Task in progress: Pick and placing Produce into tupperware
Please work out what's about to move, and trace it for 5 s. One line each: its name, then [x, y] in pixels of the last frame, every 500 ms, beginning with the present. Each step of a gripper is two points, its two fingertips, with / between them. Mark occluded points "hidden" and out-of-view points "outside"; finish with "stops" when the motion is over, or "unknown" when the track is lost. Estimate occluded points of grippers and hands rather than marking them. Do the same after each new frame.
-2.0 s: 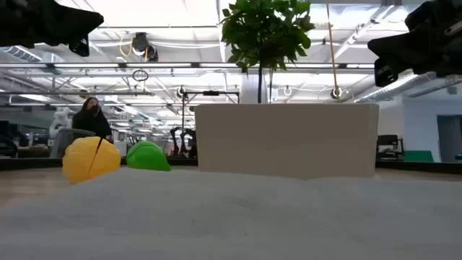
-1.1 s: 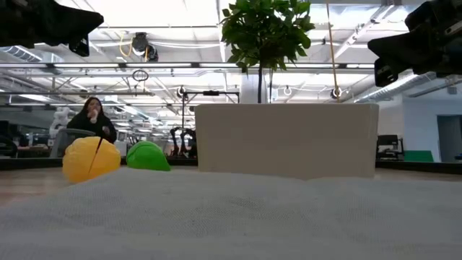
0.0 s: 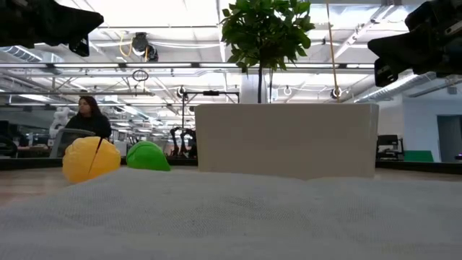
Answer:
robot's right gripper: [367, 62]/[367, 62] [367, 62]/[367, 62] [367, 62]/[367, 62] [367, 62]/[367, 62] [367, 62]/[367, 62] [367, 58]/[367, 58] [366, 41]/[366, 41] [349, 32]/[349, 32] [326, 21]/[326, 21] [313, 37]/[313, 37] [311, 50]/[311, 50]

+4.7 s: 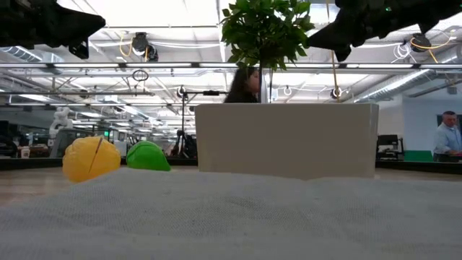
robot's left gripper: [105, 22]/[103, 20] [105, 25]/[103, 23] [106, 28]/[104, 26] [106, 28]/[104, 26] [106, 28]/[104, 26] [106, 29]/[104, 27] [106, 29]/[104, 27] [106, 32]/[104, 30] [106, 32]/[104, 30] [106, 32]/[104, 30] [106, 36]/[104, 34]
robot's right gripper: [309, 41]/[309, 41] [311, 59]/[311, 59] [320, 77]/[320, 77] [331, 87]/[331, 87] [339, 103]/[339, 103] [340, 102]/[340, 102] [322, 96]/[322, 96] [326, 118]/[326, 118] [321, 112]/[321, 112] [323, 112]/[321, 111] [334, 112]/[312, 110]

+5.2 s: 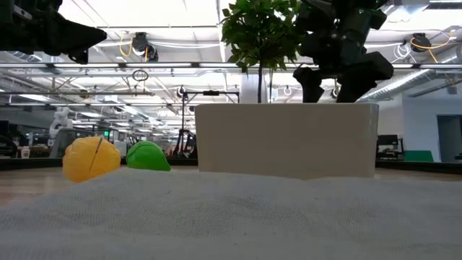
robot's right gripper: [333, 113]/[308, 111] [341, 126]/[316, 125] [340, 133]/[317, 134] [337, 142]/[316, 142] [343, 163]/[321, 162] [339, 167]/[318, 165] [338, 167]/[321, 166] [340, 166]/[322, 165] [336, 150]/[320, 151] [325, 129]/[310, 132] [322, 118]/[306, 122]

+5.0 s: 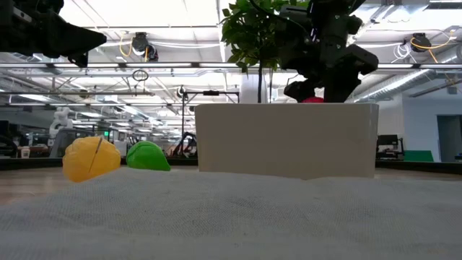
red toy fruit: [315, 111] [310, 100] [307, 86] [288, 73] [282, 62] [256, 90] [251, 99] [248, 105] hidden hidden hidden
robot's right gripper: [322, 118]/[306, 122] [317, 107]/[302, 112] [313, 94]/[298, 99] [292, 82]/[280, 88] [286, 71]/[272, 80] [258, 102]/[248, 107] [255, 108]/[243, 118] [251, 120]/[239, 129] [254, 143]/[237, 141] [257, 144]/[235, 139] [259, 148]/[234, 141]

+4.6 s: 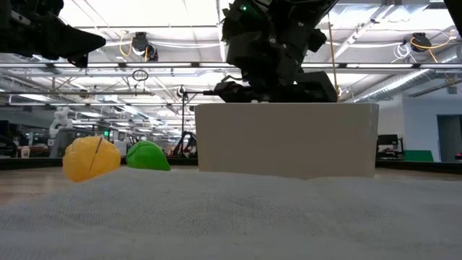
robot's right gripper: [258, 145]/[234, 139] [260, 151]/[235, 143] [260, 157]/[234, 147] [259, 156]/[232, 146] [260, 157]/[232, 145] [259, 158]/[232, 146] [261, 150]/[236, 138] [260, 128]/[237, 118] [255, 89]/[243, 87] [247, 87]/[247, 87] [247, 83]/[247, 83]

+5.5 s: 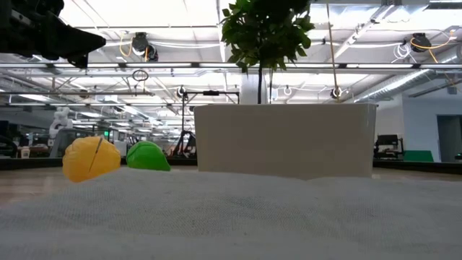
robot's left gripper: [105, 42]/[103, 41] [105, 43]/[103, 41] [105, 43]/[103, 41] [105, 42]/[103, 40] [106, 30]/[104, 28] [110, 14]/[108, 12] outside outside outside outside outside
robot's right gripper: [259, 7]/[259, 7] outside outside [343, 20]/[343, 20] [342, 49]/[342, 49] stops

